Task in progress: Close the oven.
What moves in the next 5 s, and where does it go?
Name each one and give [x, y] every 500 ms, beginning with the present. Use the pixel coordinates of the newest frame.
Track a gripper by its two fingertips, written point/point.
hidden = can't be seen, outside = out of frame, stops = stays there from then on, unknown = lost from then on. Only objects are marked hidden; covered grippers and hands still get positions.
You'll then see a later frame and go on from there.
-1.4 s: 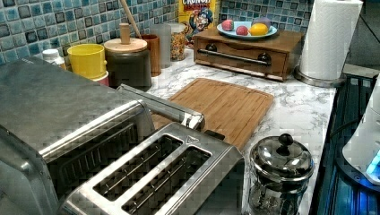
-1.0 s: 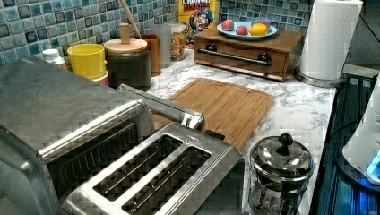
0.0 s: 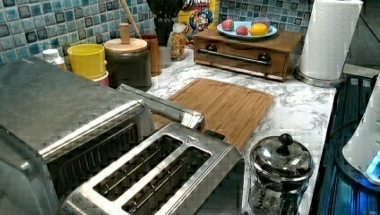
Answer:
toaster oven door: [140, 127] [140, 127] [140, 127] [140, 127] [140, 127] [140, 127] [140, 127] [140, 127] [138, 123] [133, 118] [125, 113]
black robot gripper: [162, 46]/[165, 45] [170, 70]/[174, 69] [171, 85]/[175, 84] [172, 101]/[175, 100] [173, 110]/[177, 109] [169, 108]/[173, 106] [165, 108]/[169, 107] [161, 114]/[164, 113] [158, 107]/[161, 106] [151, 96]/[155, 95] [134, 84]/[137, 83]

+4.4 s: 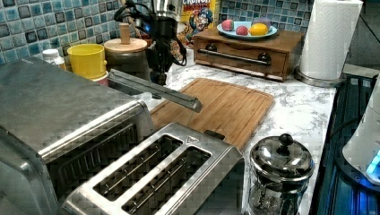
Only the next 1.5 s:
toaster oven door: [135, 119] [127, 114] [116, 114] [110, 115]
black robot gripper: [155, 99]/[159, 97] [137, 87]/[141, 86] [116, 82]/[119, 80] [103, 81]/[106, 79]

